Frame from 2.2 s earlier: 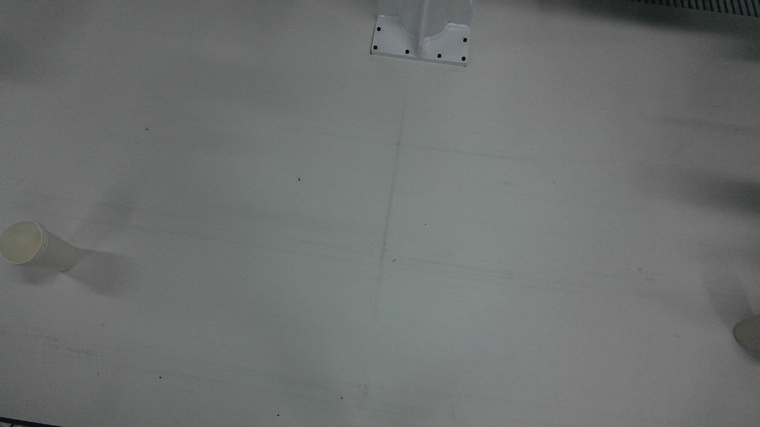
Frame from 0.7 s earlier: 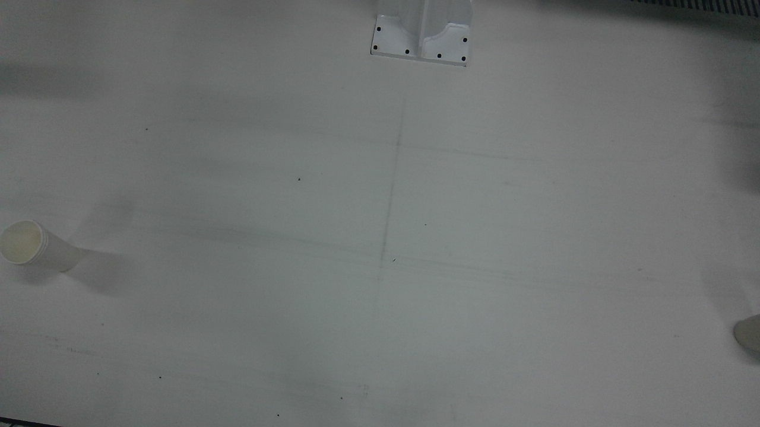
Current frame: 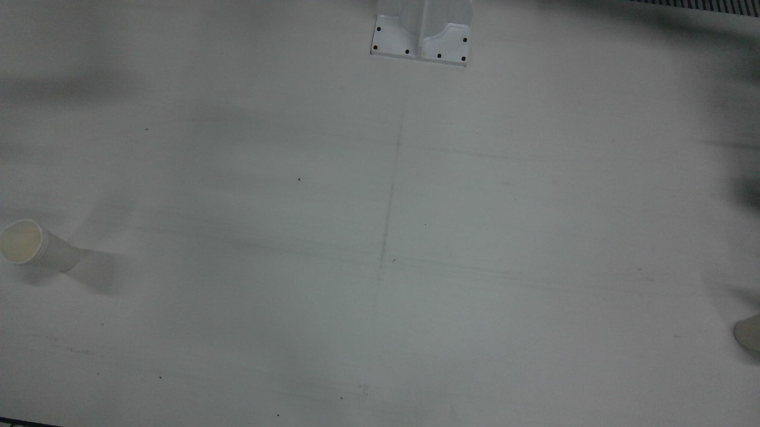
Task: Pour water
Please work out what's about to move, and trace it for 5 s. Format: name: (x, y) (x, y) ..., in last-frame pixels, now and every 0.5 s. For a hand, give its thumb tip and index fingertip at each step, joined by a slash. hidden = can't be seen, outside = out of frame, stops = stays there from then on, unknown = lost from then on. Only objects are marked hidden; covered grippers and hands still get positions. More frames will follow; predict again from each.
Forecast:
left robot hand: outside outside outside outside outside outside outside outside outside (12, 178)/(0, 255) (25, 186)/(4, 263)
right robot hand: outside outside outside outside (754, 277)/(759, 350) (753, 278)/(759, 351) (752, 282)/(759, 352) (748, 295)/(759, 355) (744, 309)/(759, 358) stops

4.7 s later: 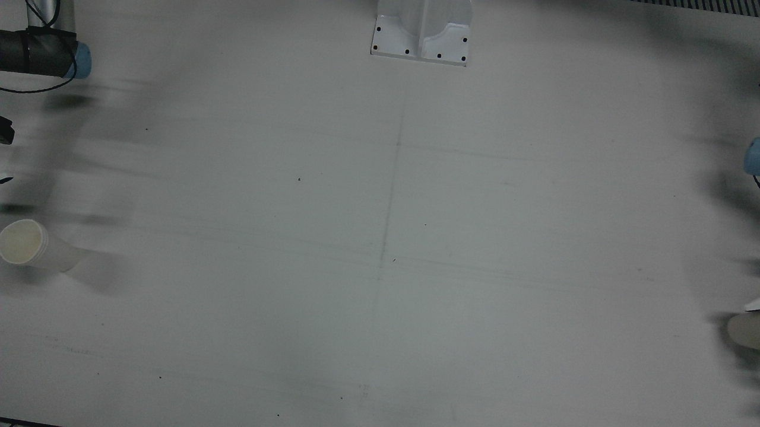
white paper cup: (38, 247) (38, 246) (37, 246) (35, 244) (24, 234) (12, 223) (6, 203) (14, 154) (48, 124) (137, 133) (227, 142)
grey-beige cup: (752, 330) (753, 328) (753, 327) (752, 325) (731, 317) (710, 308) (655, 286) (490, 224) (369, 183) (343, 187) (317, 191)
left robot hand: (12, 178)/(0, 255) (32, 191)/(6, 267) (53, 203)/(12, 280) (70, 215)/(16, 289) (56, 218)/(12, 273) (42, 221)/(7, 257) (34, 213)/(4, 237) (47, 172)/(8, 200) (79, 141)/(43, 175) (153, 130)/(145, 174) (227, 118)/(246, 173)
right robot hand: (746, 308)/(759, 355) (748, 308)/(759, 353) (751, 307)/(759, 351) (749, 305)/(757, 348) (721, 295)/(730, 338) (692, 286)/(702, 328) (633, 264)/(640, 305) (481, 202)/(468, 242) (370, 162)/(343, 201) (345, 167)/(317, 205) (320, 172)/(291, 210)

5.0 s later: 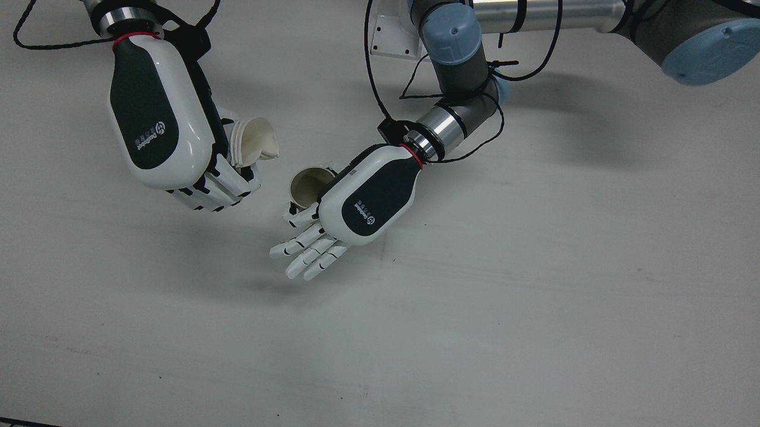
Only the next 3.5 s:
white paper cup: (234, 142) (154, 123) (73, 104) (2, 87) hidden hidden hidden hidden
grey-beige cup: (315, 191) (345, 208) (375, 226) (416, 245) (542, 284) (615, 301) (659, 305) (691, 301)
left robot hand: (233, 117)/(254, 173) (156, 115)/(166, 160) (79, 112)/(78, 148) (11, 109)/(0, 136) outside outside outside outside
right robot hand: (318, 172)/(289, 210) (342, 188)/(319, 228) (366, 204)/(350, 245) (401, 223)/(392, 265) (517, 262)/(521, 303) (587, 280)/(596, 320) (630, 285)/(642, 324) (660, 282)/(673, 320)

